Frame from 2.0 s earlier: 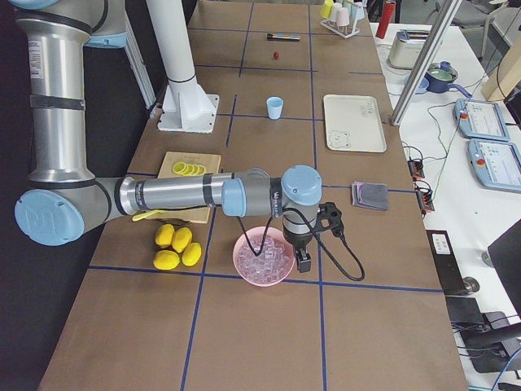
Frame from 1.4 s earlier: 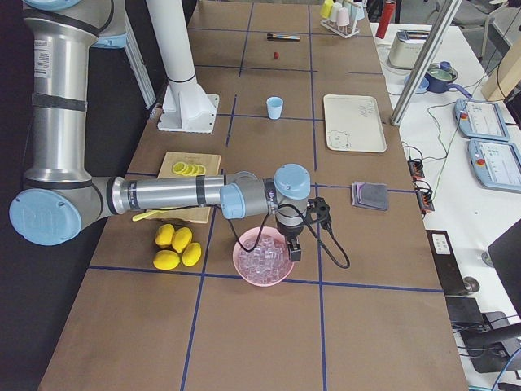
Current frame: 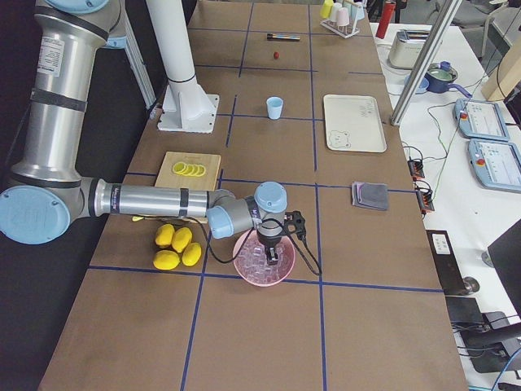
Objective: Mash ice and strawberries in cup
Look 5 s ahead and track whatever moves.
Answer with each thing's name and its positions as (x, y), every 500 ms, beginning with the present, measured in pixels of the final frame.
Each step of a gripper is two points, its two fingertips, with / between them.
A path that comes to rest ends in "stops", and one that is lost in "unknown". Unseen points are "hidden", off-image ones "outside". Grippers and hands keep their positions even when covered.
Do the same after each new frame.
clear ice cube: (272, 261) (272, 259) (278, 238) (289, 204) (299, 168) (293, 123) (283, 105) (276, 93) hidden hidden hidden
robot's right gripper: (267, 245)/(271, 262) (267, 249)/(269, 259) (269, 247)/(271, 253) (284, 214)/(286, 219) (297, 165)/(298, 170) (292, 118)/(293, 122) (280, 93)/(279, 96) (277, 93)/(277, 96) (276, 95)/(275, 98) (277, 90)/(275, 101) (286, 96)/(286, 109)

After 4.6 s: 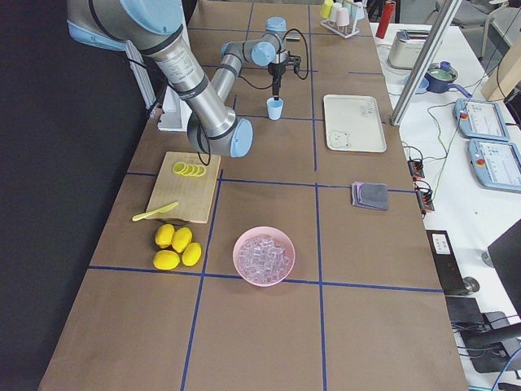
clear ice cube: (265, 258) (265, 258) (265, 258) (265, 258) (265, 258) (265, 258) (265, 256) (265, 252) (265, 247) (280, 200) (297, 146)
robot's right gripper: (278, 89)/(277, 101) (287, 103)/(289, 117) (286, 145)/(292, 163) (275, 190)/(284, 211) (264, 216)/(274, 237) (257, 235)/(267, 256) (251, 242)/(260, 260) (251, 246)/(258, 260) (257, 244)/(259, 250) (280, 203)/(282, 209) (296, 144)/(297, 149)

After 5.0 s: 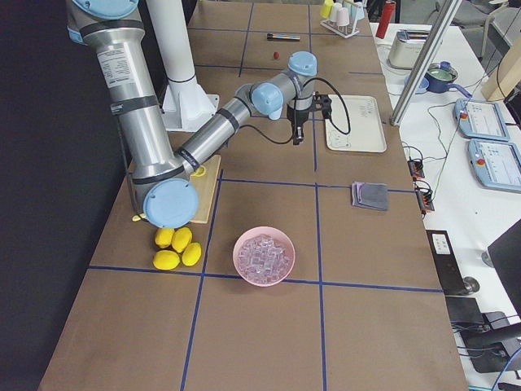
clear ice cube: (298, 142) (287, 125) (277, 109) (271, 100) hidden hidden hidden hidden hidden hidden hidden
robot's right gripper: (295, 139)/(296, 144) (281, 101)/(281, 105) (273, 96)/(273, 100) (271, 99)/(271, 103) (273, 93)/(271, 104) (279, 99)/(279, 113) (281, 128)/(285, 145) (277, 173)/(285, 192) (268, 215)/(278, 237) (264, 247)/(272, 270) (257, 256)/(264, 277)

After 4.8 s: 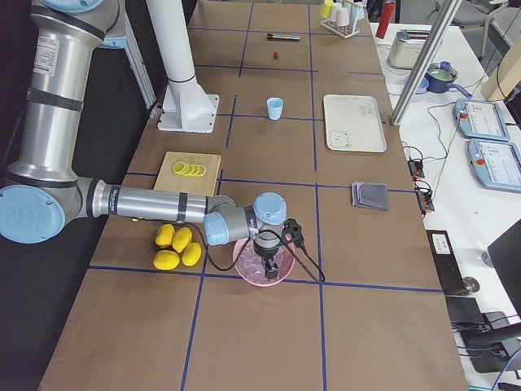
clear ice cube: (263, 275) (263, 275) (264, 273) (272, 260) (290, 208) (303, 161) (294, 134) (286, 106) (280, 94) (278, 99) hidden
robot's right gripper: (260, 253)/(268, 275) (255, 259)/(261, 279) (257, 266)/(259, 274) (264, 259)/(266, 265) (288, 207)/(290, 212) (300, 154)/(302, 159) (293, 110)/(294, 114) (283, 89)/(284, 92) (277, 95)/(278, 97) (276, 99)/(276, 102) (274, 94)/(276, 104)

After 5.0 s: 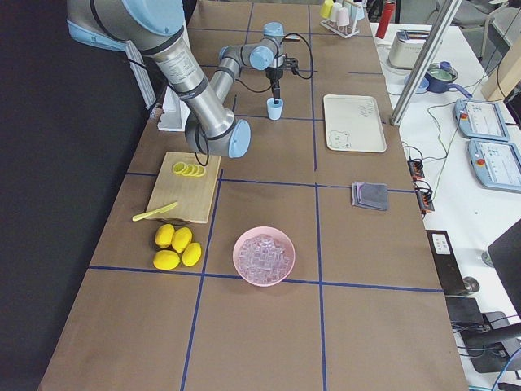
robot's left gripper: outside outside outside outside outside (296, 9)/(293, 15) (288, 33)/(286, 40) (279, 47)/(277, 55) (277, 49)/(275, 57) (276, 51)/(274, 59) (276, 54)/(275, 58)
robot's right gripper: (274, 94)/(276, 104) (284, 90)/(287, 102) (309, 108)/(314, 123) (321, 163)/(332, 182) (293, 231)/(301, 257) (272, 253)/(278, 282) stops

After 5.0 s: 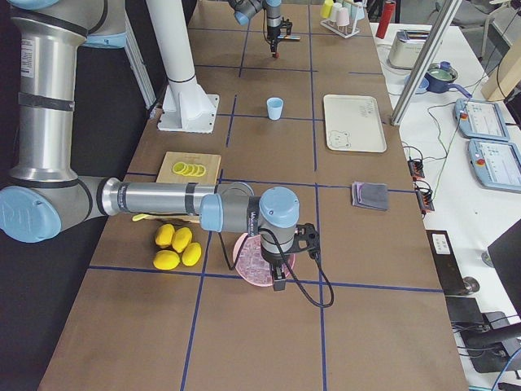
red strawberry: (276, 55) (274, 47) (272, 40) (273, 60) (275, 81) hidden hidden hidden hidden hidden hidden
robot's left gripper: (275, 54)/(275, 58) (274, 49)/(273, 51) (272, 39)/(271, 41) (271, 50)/(270, 53) (273, 80)/(273, 84) (274, 93)/(275, 97) (275, 91)/(275, 99) (279, 72)/(277, 82) (293, 35)/(289, 44) (293, 14)/(288, 22) (291, 20)/(287, 27)

